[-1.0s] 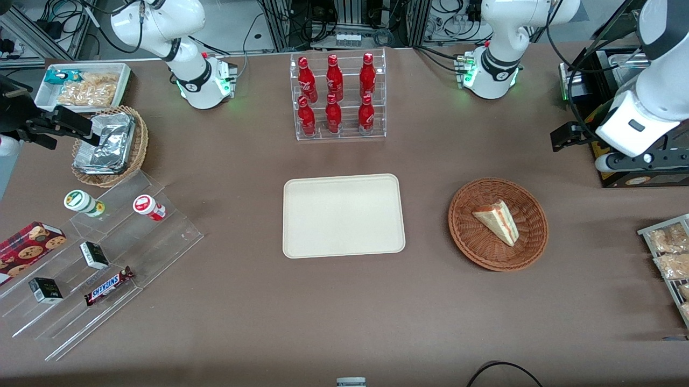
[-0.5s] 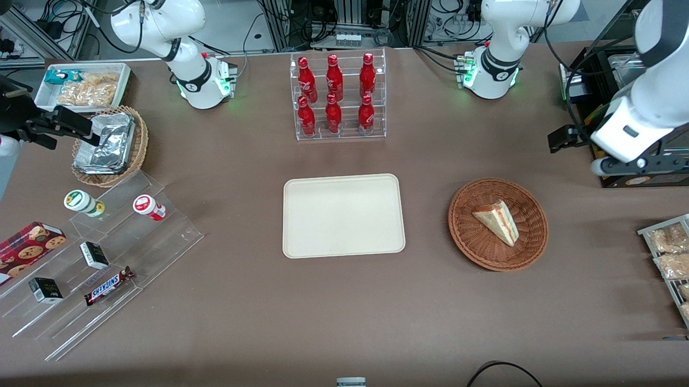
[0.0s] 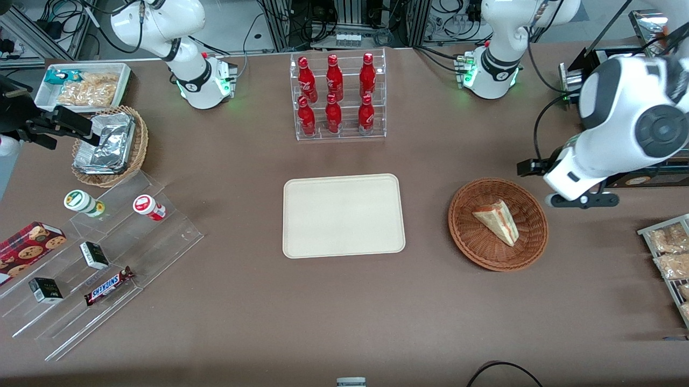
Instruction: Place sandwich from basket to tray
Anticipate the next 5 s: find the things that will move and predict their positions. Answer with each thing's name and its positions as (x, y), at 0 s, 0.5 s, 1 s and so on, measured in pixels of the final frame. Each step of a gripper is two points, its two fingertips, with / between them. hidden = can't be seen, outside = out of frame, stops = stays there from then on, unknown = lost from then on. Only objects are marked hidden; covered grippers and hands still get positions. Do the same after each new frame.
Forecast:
triangular sandwich: (497, 221) (497, 221) (497, 221) (497, 221) (497, 221) (498, 220) (499, 217) (500, 213) (485, 210) (449, 210) (400, 212)
gripper: (524, 173)/(561, 172) (506, 188)/(539, 185) (501, 202)/(529, 188) (494, 211)/(514, 190) (492, 215)/(510, 193) (489, 220)/(505, 198) (492, 217)/(500, 206) (499, 210)/(503, 205) (486, 197)/(489, 194) (436, 185)/(441, 183) (392, 193)/(397, 192)

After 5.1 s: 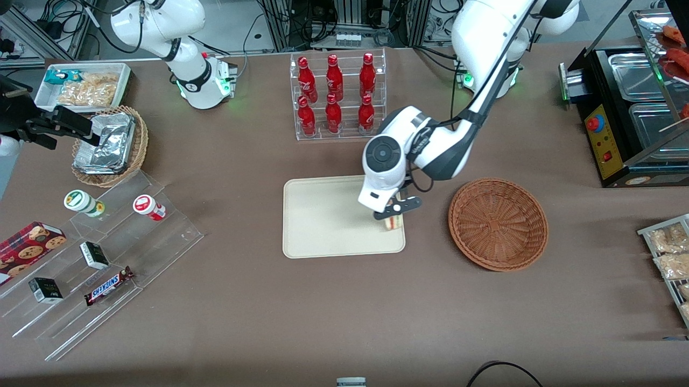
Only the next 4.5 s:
triangular sandwich: (393, 213) (363, 213) (348, 214) stops
gripper: (387, 193)/(391, 192) (359, 192)/(364, 191) (341, 194)/(345, 193) (342, 201)/(346, 200) (331, 203)/(351, 198) (331, 197)/(361, 188) (363, 193)/(394, 182) (425, 183)/(461, 176) (495, 167)/(534, 165) (541, 156)/(582, 153)

